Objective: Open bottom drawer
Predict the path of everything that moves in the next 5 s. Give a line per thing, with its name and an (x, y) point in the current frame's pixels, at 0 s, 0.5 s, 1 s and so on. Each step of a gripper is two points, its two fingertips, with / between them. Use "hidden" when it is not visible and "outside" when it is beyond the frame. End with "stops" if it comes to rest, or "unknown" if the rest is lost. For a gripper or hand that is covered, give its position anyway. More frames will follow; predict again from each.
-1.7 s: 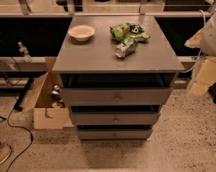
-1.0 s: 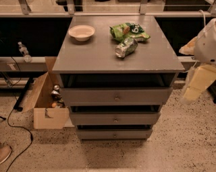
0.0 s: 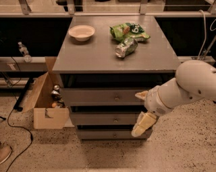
robot gripper: (135, 95)/(134, 135) (135, 100)/(133, 139) (132, 110)/(132, 147) (129, 121)/(130, 155) (128, 124)/(130, 157) (128, 125)/(131, 157) (128, 127)/(132, 157) (129, 128)/(133, 157) (130, 130)/(136, 157) (132, 130)/(137, 156) (133, 130)/(138, 155)

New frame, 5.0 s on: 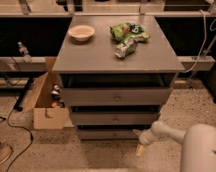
robot gripper: (133, 130)/(138, 155) (132, 129)/(138, 154) (132, 127)/(139, 152) (133, 126)/(139, 149) (134, 126)/(138, 148) (135, 127)/(138, 145) (136, 130)/(137, 140) (137, 132)/(137, 137) (137, 132)/(137, 138) (137, 131)/(138, 139) (137, 129)/(139, 144)

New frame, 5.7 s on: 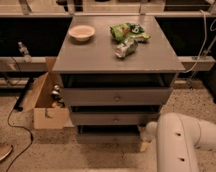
grey wooden drawer: (114, 135) (114, 135) (114, 135) (114, 135) (115, 136) (115, 139) (115, 140) stops
robot gripper: (137, 126)/(142, 151) (136, 128)/(142, 152) (135, 129)/(142, 153) (136, 131)/(140, 151) (137, 134)/(139, 147) (137, 138)/(138, 147) (138, 142)/(139, 150) (138, 142)/(139, 150) (138, 142)/(141, 155) (138, 139)/(144, 161) (138, 137)/(145, 164)

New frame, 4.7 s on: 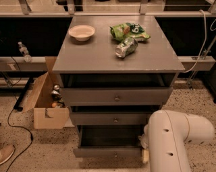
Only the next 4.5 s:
grey wooden drawer: (115, 141) (115, 141) (115, 141) (115, 142) (116, 145) (116, 147) (116, 147) (116, 148) (116, 149) (116, 150)
robot gripper: (138, 137)/(145, 163) (139, 139)/(146, 165) (140, 145)/(149, 168) (140, 147)/(145, 163) (142, 152)/(145, 164) (143, 156)/(145, 166) (142, 156)/(145, 166) (143, 157)/(145, 167) (143, 159)/(145, 169) (144, 160)/(150, 171)

